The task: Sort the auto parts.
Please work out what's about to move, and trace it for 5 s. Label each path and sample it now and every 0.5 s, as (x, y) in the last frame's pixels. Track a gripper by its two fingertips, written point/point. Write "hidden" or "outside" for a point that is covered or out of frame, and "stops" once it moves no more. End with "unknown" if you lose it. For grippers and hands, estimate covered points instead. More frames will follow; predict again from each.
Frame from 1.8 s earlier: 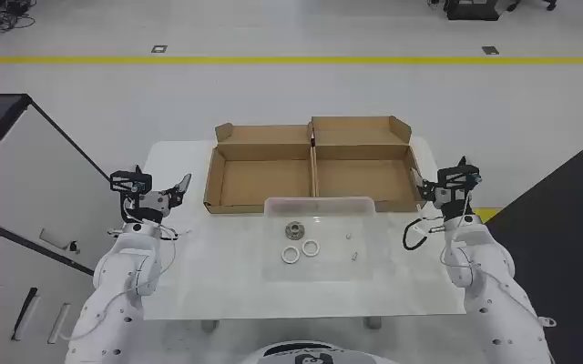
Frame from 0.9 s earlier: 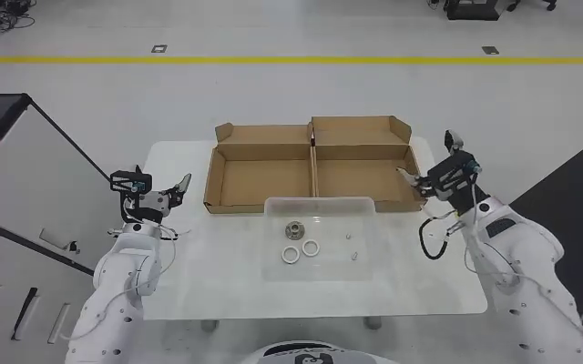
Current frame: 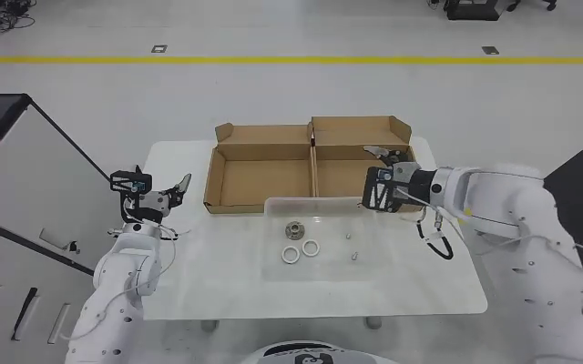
robot's right gripper: (358, 208)/(371, 143) (360, 223)/(353, 161) (373, 240)/(352, 182) (368, 255)/(345, 199) (357, 256)/(345, 200) (356, 255)/(348, 206) (355, 251)/(350, 224) (360, 260)/(355, 233) (361, 264)/(355, 237) stops

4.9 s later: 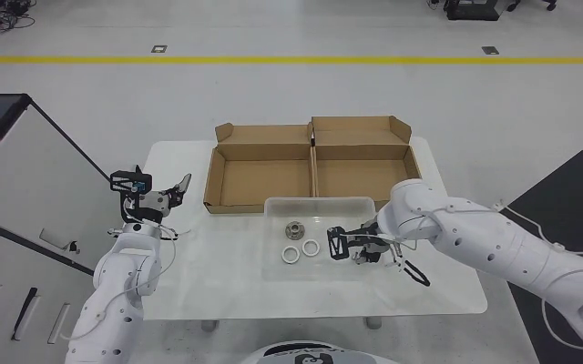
silver bolt: (354, 257) (355, 257) (355, 257) (355, 258) (352, 256) (346, 249) (336, 240) (326, 230) (316, 220) (304, 197) (312, 199)
robot's right gripper: (360, 262)/(355, 238) (358, 262)/(355, 241) (358, 262)/(355, 244) (356, 258)/(355, 247) (353, 251)/(353, 251) (346, 242)/(346, 241) (343, 233)/(343, 233) (342, 224)/(342, 223) (319, 212)/(319, 212) (308, 189)/(308, 188) (310, 189)/(310, 188)

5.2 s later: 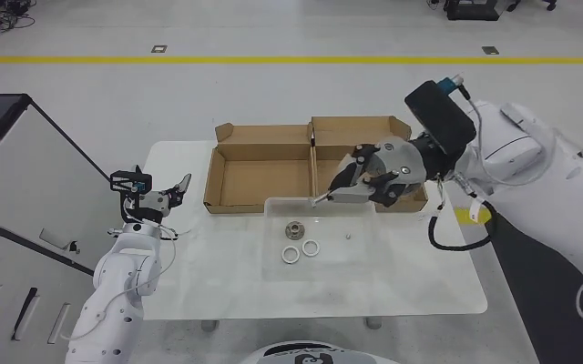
silver bolt: (319, 199) (375, 185) (383, 175) (382, 175) (395, 187) (451, 199) (483, 207) (420, 203) (372, 198) (344, 191) (369, 202)
robot's right gripper: (322, 188)/(321, 187) (374, 173)/(374, 172) (381, 164)/(380, 163) (381, 164)/(380, 163) (391, 177)/(390, 176) (480, 197)/(478, 196) (472, 190)/(470, 189) (347, 176)/(346, 176) (408, 184)/(406, 184) (339, 179)/(338, 179) (358, 196)/(356, 195)

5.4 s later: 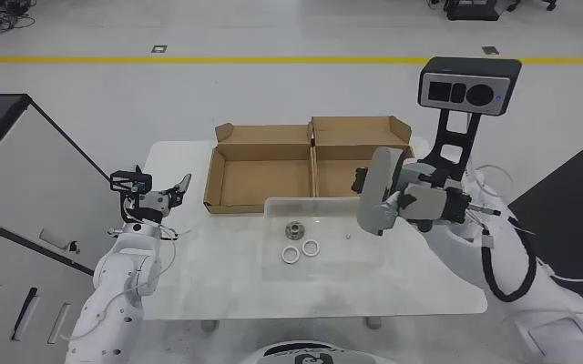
silver bolt: (388, 210) (402, 203) (417, 197) (420, 179) (380, 128) (354, 137) (349, 147) (360, 155) (374, 163) (381, 169) (383, 176)
robot's right gripper: (372, 199)/(370, 198) (372, 199)/(370, 198) (369, 191)/(368, 190) (418, 169)/(417, 168) (381, 127)/(381, 127) (353, 134)/(353, 134) (352, 153)/(352, 153) (367, 148)/(367, 148) (378, 160)/(378, 159) (383, 164)/(383, 164) (387, 172)/(387, 172)

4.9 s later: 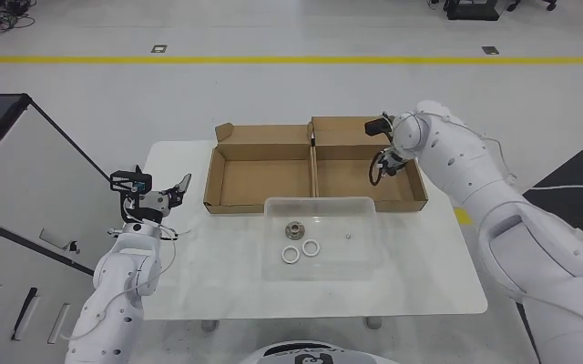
robot's right gripper: (387, 170)/(387, 170) (387, 177)/(388, 177) (388, 179)/(388, 179) (369, 176)/(405, 166) (354, 151)/(393, 135) (349, 176)/(386, 144) (353, 198)/(381, 156) (343, 219)/(362, 170) (343, 237)/(359, 189) (346, 254)/(363, 207) (347, 249)/(358, 223)

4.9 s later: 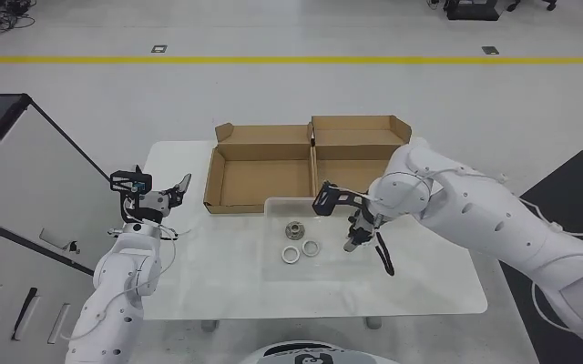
robot's right gripper: (347, 250)/(361, 219) (348, 248)/(358, 228) (350, 248)/(361, 230) (348, 238)/(359, 224) (345, 240)/(356, 226) (345, 239)/(354, 228) (346, 238)/(354, 229) (347, 238)/(354, 230) (346, 236)/(353, 229) (346, 236)/(351, 230) (350, 232)/(350, 232)

